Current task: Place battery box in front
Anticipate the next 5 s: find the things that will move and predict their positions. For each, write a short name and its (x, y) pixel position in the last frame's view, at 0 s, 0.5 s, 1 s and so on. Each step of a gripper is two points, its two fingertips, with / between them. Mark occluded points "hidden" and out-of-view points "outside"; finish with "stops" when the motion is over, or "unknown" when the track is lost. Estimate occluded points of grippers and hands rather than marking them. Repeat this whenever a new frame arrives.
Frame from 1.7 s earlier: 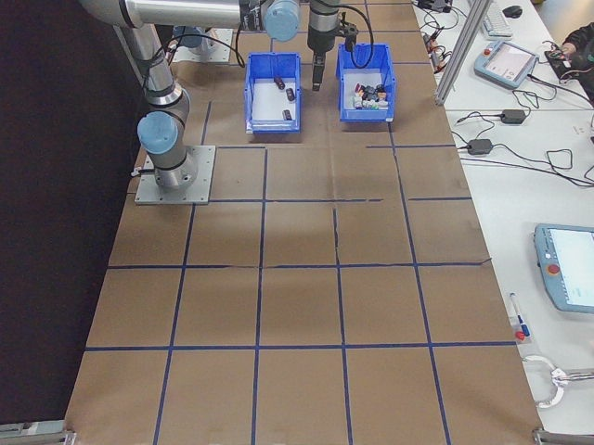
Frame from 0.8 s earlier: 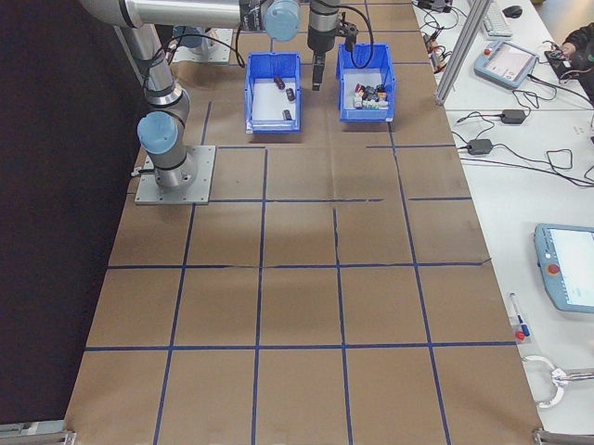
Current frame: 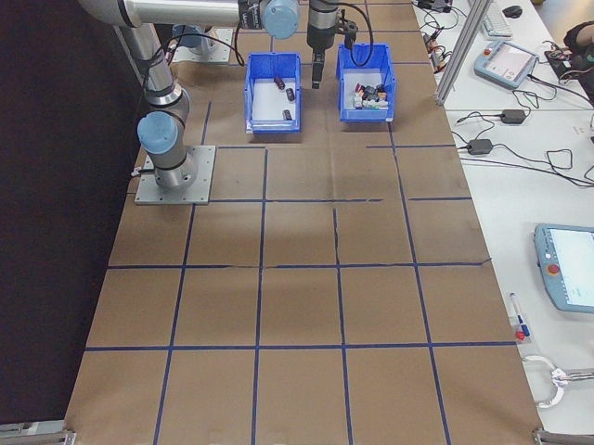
blue bin with dark batteries: (273, 94) (273, 94) (273, 94) (273, 94) (273, 94) (273, 94) (273, 94) (274, 93) (278, 88) (282, 80) (291, 68)
robot's left gripper: outside/(314, 4) outside/(311, 9) (285, 13)/(294, 24) (259, 27)/(276, 36) (244, 50)/(266, 54) (244, 64)/(267, 65) (245, 75)/(265, 76) (255, 85)/(255, 85) (257, 82)/(257, 82) (264, 68)/(264, 68) (267, 61)/(267, 61)
robot's right gripper: (317, 70)/(315, 88) (317, 70)/(322, 89) (330, 67)/(343, 83) (339, 58)/(361, 68) (338, 50)/(362, 55) (331, 51)/(354, 52) (328, 60)/(350, 59) (326, 72)/(347, 72) (336, 74)/(345, 73) (343, 72)/(343, 72) (352, 69)/(352, 69)

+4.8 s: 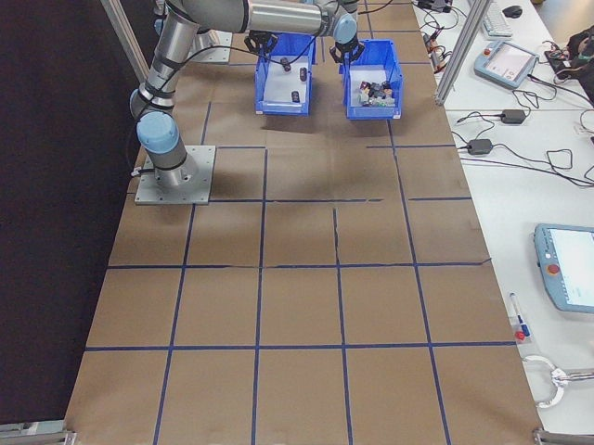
blue bin with dark batteries: (285, 74) (298, 60) (311, 46) (331, 43) (358, 53) (365, 67) (372, 81) (369, 85) (367, 89) stops
blue bin with colorful buttons: (371, 81) (382, 92) (393, 103) (385, 119) (359, 139) (341, 144) (325, 148) (320, 148) (315, 148) (306, 141) (293, 129)
robot's left gripper: (266, 64)/(266, 64) (273, 56)/(273, 56) (292, 36)/(292, 36) (317, 25)/(317, 25) (337, 44)/(337, 44) (346, 65)/(346, 65) (345, 75)/(348, 75) (334, 77)/(356, 75) (328, 63)/(351, 63) (320, 23)/(341, 28) outside
robot's right gripper: (347, 70)/(347, 70) (359, 71)/(359, 71) (370, 84)/(370, 84) (359, 107)/(359, 107) (328, 124)/(328, 124) (303, 132)/(303, 132) (297, 134)/(297, 134) (296, 134)/(296, 134) (291, 134)/(291, 134) (276, 129)/(276, 129) (267, 116)/(267, 116)

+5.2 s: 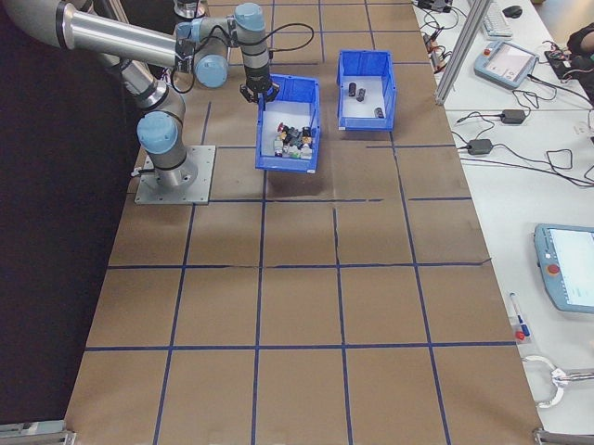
blue bin with colorful buttons: (289, 124) (288, 114) (287, 103) (286, 97) (284, 96) (283, 98) stops
robot's left gripper: outside outside outside outside outside outside outside outside outside outside outside/(313, 1)
robot's right gripper: (264, 110)/(264, 110) (258, 100)/(258, 100) (260, 90)/(260, 90) (263, 84)/(263, 84) (257, 84)/(265, 84) (247, 86)/(269, 86) (250, 79)/(273, 77) (267, 75)/(289, 77) (282, 73)/(300, 85) (294, 71)/(302, 89) (301, 72)/(299, 92)

